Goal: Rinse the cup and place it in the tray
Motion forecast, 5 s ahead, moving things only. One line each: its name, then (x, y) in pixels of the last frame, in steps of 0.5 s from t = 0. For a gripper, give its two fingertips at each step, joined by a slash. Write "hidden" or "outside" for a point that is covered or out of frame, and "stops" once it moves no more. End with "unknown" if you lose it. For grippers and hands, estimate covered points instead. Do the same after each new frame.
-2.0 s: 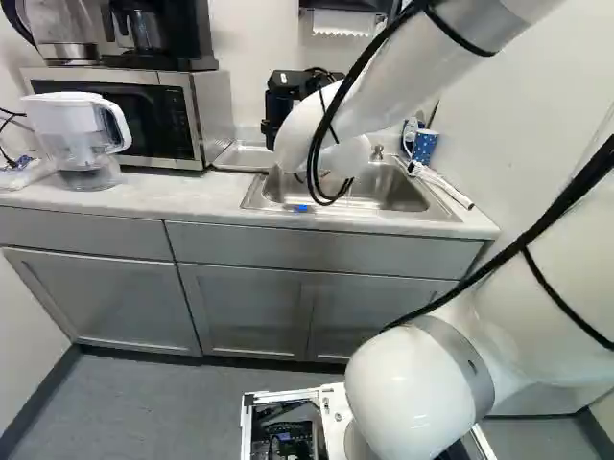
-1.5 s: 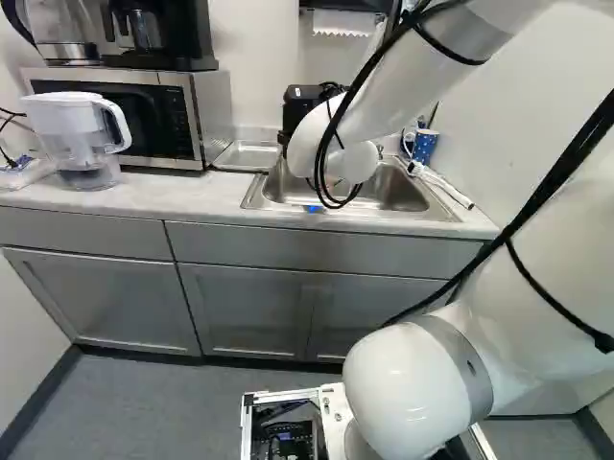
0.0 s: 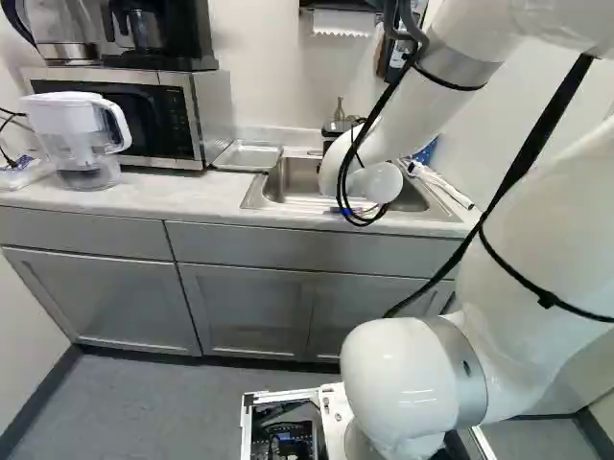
black robot gripper: (328, 170)/(352, 171) (328, 168)/(351, 169) (332, 168)/(355, 169) (338, 167)/(361, 168) (342, 167)/(365, 168) stops

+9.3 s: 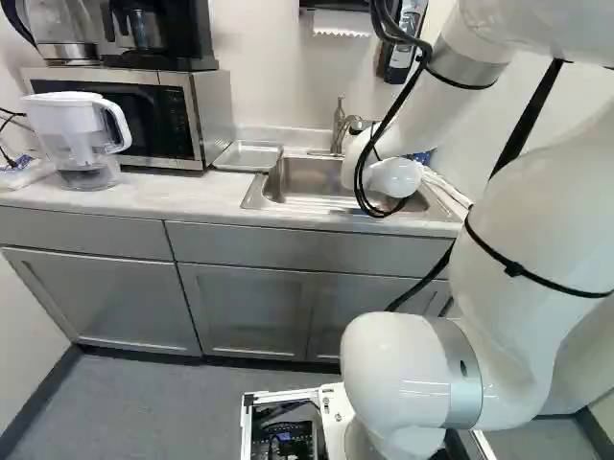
black robot gripper: (347, 167)/(369, 168) (347, 167)/(369, 168) (347, 167)/(369, 168) (347, 167)/(369, 168) (346, 167)/(368, 168) (345, 167)/(367, 168) (339, 165)/(361, 166) (330, 163)/(352, 164) (319, 160)/(342, 161) (308, 152)/(331, 152) (297, 143)/(320, 144)

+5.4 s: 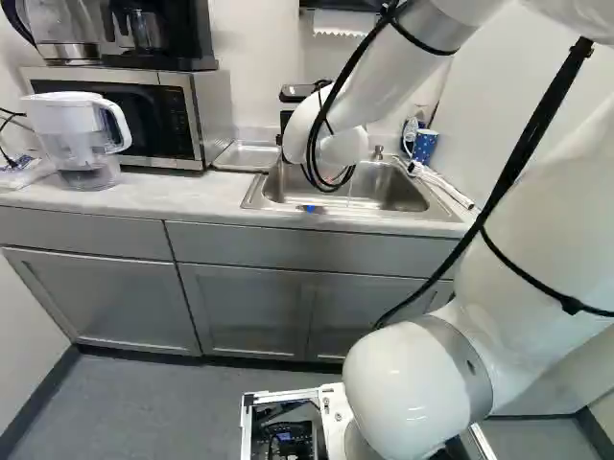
black robot gripper: (290, 134)/(313, 135) (288, 128)/(311, 131) (290, 125)/(310, 135) (292, 122)/(308, 138) (295, 120)/(305, 141) (300, 119)/(301, 142) (303, 120)/(298, 141) (306, 121)/(295, 140) (309, 124)/(292, 137) (311, 127)/(290, 134) (311, 128)/(290, 133)

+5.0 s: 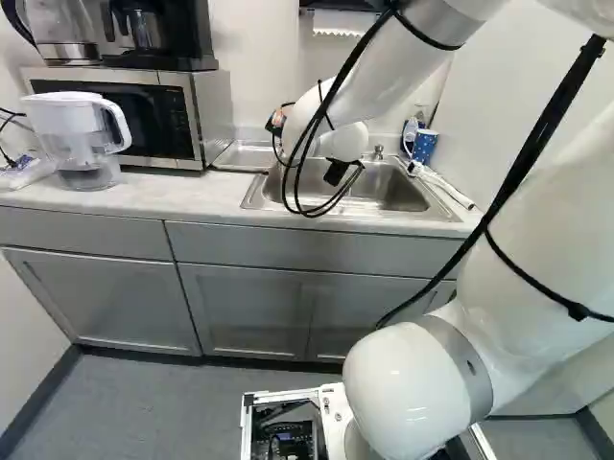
black robot gripper: (311, 128)/(290, 133) (311, 127)/(290, 134) (309, 124)/(292, 137) (306, 121)/(295, 140) (303, 119)/(297, 141) (299, 119)/(301, 142) (295, 120)/(305, 140) (293, 123)/(307, 138) (290, 125)/(309, 135) (288, 126)/(310, 132) (285, 126)/(308, 127)

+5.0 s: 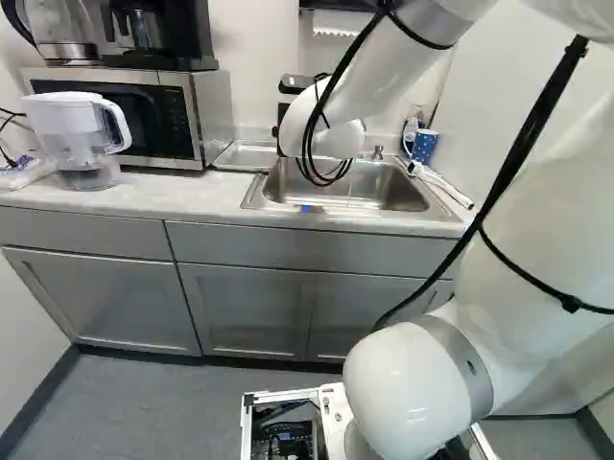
black robot gripper: (285, 126)/(308, 127) (274, 128)/(296, 129) (263, 130)/(284, 131) (251, 132)/(272, 132) (247, 139)/(269, 139) (245, 140)/(270, 140) (243, 136)/(273, 136) (243, 127)/(273, 127) (242, 119)/(273, 119) (242, 111)/(273, 111) (242, 107)/(273, 107)

